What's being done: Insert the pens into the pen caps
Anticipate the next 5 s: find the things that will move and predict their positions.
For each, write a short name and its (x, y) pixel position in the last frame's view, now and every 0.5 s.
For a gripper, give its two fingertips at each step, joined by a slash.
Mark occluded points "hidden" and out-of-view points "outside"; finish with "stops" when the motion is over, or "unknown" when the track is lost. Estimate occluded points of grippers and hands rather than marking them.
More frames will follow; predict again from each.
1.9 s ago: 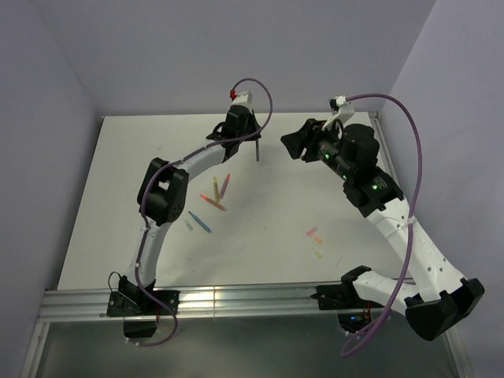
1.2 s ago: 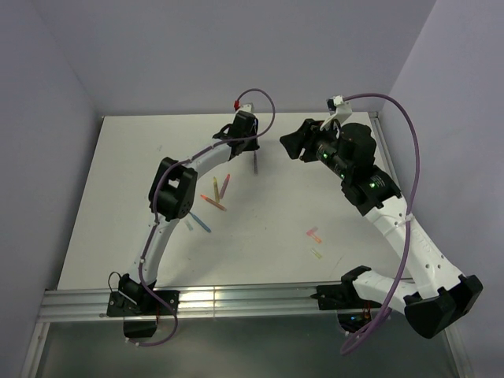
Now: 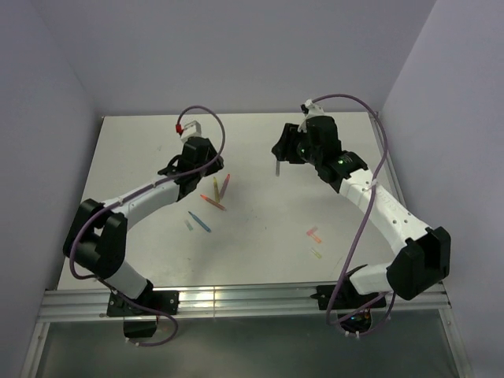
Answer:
pink pen cap: (312, 231) (312, 231) (312, 231) (312, 231) (312, 231) (312, 230) (309, 228) (303, 210) (293, 166) (291, 162) (287, 161)
robot's left gripper: (214, 161)/(221, 158) (211, 169)/(217, 166) (212, 173)/(218, 170) (212, 173)/(218, 170) (211, 174)/(218, 171) (211, 174)/(217, 171) (210, 175)/(216, 171) (211, 181)/(218, 178) (216, 173)/(223, 170) (220, 175)/(228, 173) (219, 182)/(227, 182)
robot's right gripper: (274, 149)/(286, 150) (307, 188)/(315, 192) (314, 207)/(320, 212) (315, 218)/(321, 223) (314, 223)/(320, 229) (312, 227)/(318, 233) (312, 227)/(313, 228) (303, 207)/(304, 207) (292, 160)/(293, 160) (292, 158)/(293, 158) (288, 156)/(289, 156)

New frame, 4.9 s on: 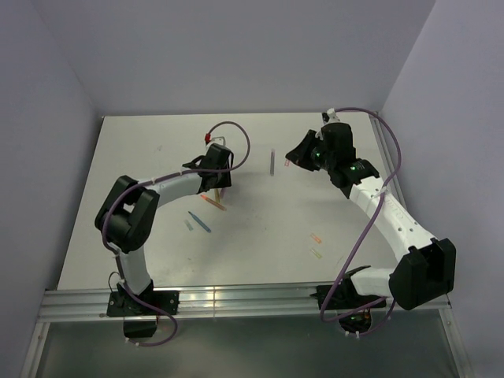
pink pen: (224, 186) (224, 186) (224, 186) (225, 184) (247, 175) (253, 174) stops
pink pen cap: (287, 161) (287, 161) (287, 161) (287, 161) (282, 154) (269, 154) (262, 147) (261, 145) (259, 146) stops
robot's left gripper: (219, 182)/(227, 181) (219, 183)/(227, 183) (221, 186)/(227, 186) (227, 185)/(227, 185) (250, 170)/(250, 170) (253, 176)/(253, 176) stops
robot's right gripper: (288, 156)/(289, 156) (287, 155)/(288, 156) (287, 155)/(288, 156) (287, 155)/(288, 156) (282, 150)/(283, 151) (267, 148)/(268, 148) (262, 138)/(263, 138) (261, 138)/(262, 138) (259, 140)/(260, 140) stops

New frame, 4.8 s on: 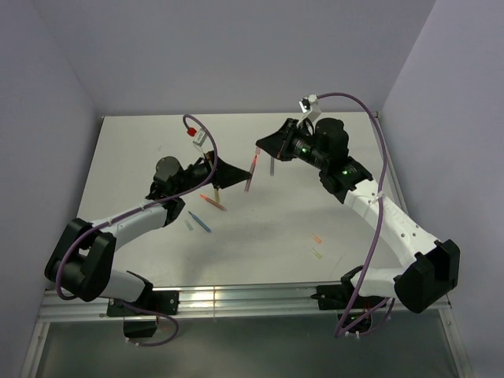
pink pen: (251, 172) (251, 173) (250, 173) (250, 173) (247, 171) (246, 169) (246, 167) (245, 170) (242, 174) (241, 176) (244, 173)
pink pen cap: (257, 148) (257, 149) (256, 150) (254, 150) (250, 152) (248, 152) (247, 151) (246, 154) (243, 159) (242, 160) (246, 157)
robot's right gripper: (258, 142)/(259, 142) (257, 143)/(257, 143) (256, 144)/(257, 144) (255, 144)/(256, 144) (252, 144)/(253, 144) (247, 146)/(248, 146) (248, 146)/(249, 146) (244, 149)/(245, 150) (241, 155)/(242, 155) (242, 155)/(243, 156) (245, 152)/(246, 152)

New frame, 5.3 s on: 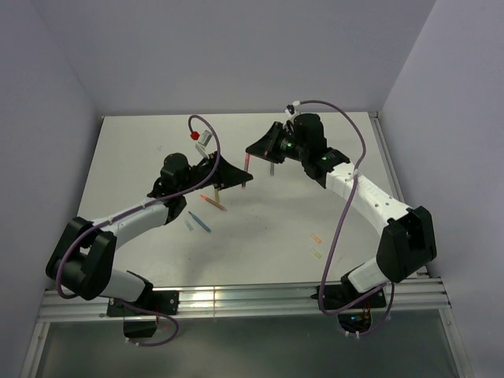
pink pen: (246, 171) (249, 172) (250, 176) (249, 176) (247, 176) (246, 174) (245, 171) (244, 169) (245, 163) (248, 159) (249, 149)
pink pen cap: (248, 155) (251, 156) (255, 158) (252, 158) (250, 158) (249, 156) (248, 152) (248, 149) (247, 144) (249, 139) (250, 130)
robot's left gripper: (249, 177)/(252, 176) (253, 179)/(253, 179) (253, 181)/(253, 181) (252, 180)/(252, 180) (250, 180)/(250, 180) (249, 178)/(249, 179) (248, 174)/(248, 174) (247, 171)/(247, 171) (248, 166)/(248, 167) (252, 162)/(252, 162) (254, 154)/(254, 154)
robot's right gripper: (248, 150)/(249, 150) (253, 152)/(254, 152) (255, 155)/(256, 155) (251, 156)/(251, 156) (248, 158)/(249, 157) (248, 156)/(249, 156) (247, 152)/(247, 152) (245, 151)/(246, 150) (245, 143)/(246, 143) (246, 142)/(251, 141) (254, 141)/(266, 138)

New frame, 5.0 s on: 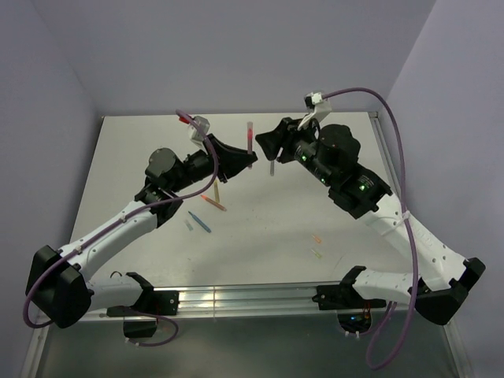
pink pen: (250, 148) (257, 156) (260, 158) (261, 158) (260, 159) (258, 160) (259, 158) (266, 149) (278, 145) (287, 151) (287, 161)
pink pen cap: (250, 129) (258, 138) (261, 140) (262, 141) (262, 143) (260, 144) (261, 141) (268, 133) (280, 131) (289, 139) (287, 149)
robot's left gripper: (255, 155)/(255, 155) (263, 162)/(263, 162) (264, 164)/(264, 164) (264, 163)/(264, 163) (263, 163)/(263, 163) (259, 164)/(259, 164) (261, 159)/(262, 159) (259, 153)/(265, 158) (242, 160)/(249, 162) (232, 172)/(240, 173) (229, 178)/(237, 178)
robot's right gripper: (257, 136)/(269, 133) (250, 124)/(263, 121) (252, 129)/(254, 128) (253, 131)/(255, 130) (253, 132)/(255, 132) (251, 135)/(253, 135) (254, 126)/(256, 126) (258, 127)/(260, 127) (283, 121)/(285, 122) (286, 138)/(287, 138) (286, 145)/(288, 145)

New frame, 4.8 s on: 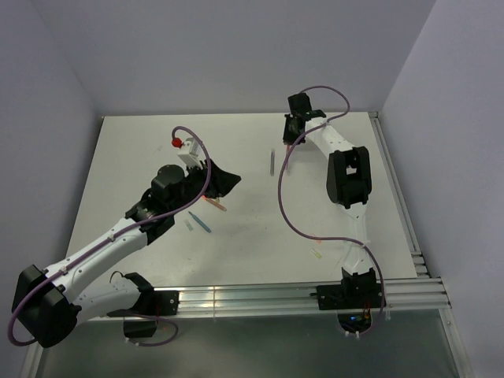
purple capped pen: (272, 162) (272, 162) (267, 162) (260, 162) (251, 163) (241, 164) (231, 164) (226, 165) hidden (213, 167) (213, 167)
pink pen: (287, 160) (285, 163) (277, 164) stops
pink pen cap: (288, 147) (284, 152) (276, 154) stops
orange pen: (213, 202) (213, 202) (213, 202) (213, 202) (213, 202) (213, 202) (212, 202) (212, 202) (211, 202) (211, 202) (217, 188)
robot's left gripper: (231, 176)/(239, 176) (227, 179)/(236, 179) (223, 178)/(233, 177) (209, 174)/(219, 171) (199, 186)/(209, 179) (199, 195)/(206, 188) (202, 197)/(208, 191) (205, 200)/(210, 195) (207, 201)/(211, 198) (208, 199)/(208, 199) (223, 164)/(223, 164)
robot's right gripper: (286, 144)/(288, 144) (285, 148)/(289, 149) (292, 146)/(298, 147) (302, 106)/(318, 116) (300, 114)/(310, 119) (283, 128)/(292, 131) (284, 131)/(293, 133) (285, 132)/(293, 134) (285, 133)/(293, 135) (284, 135)/(292, 138) (275, 142)/(281, 144)

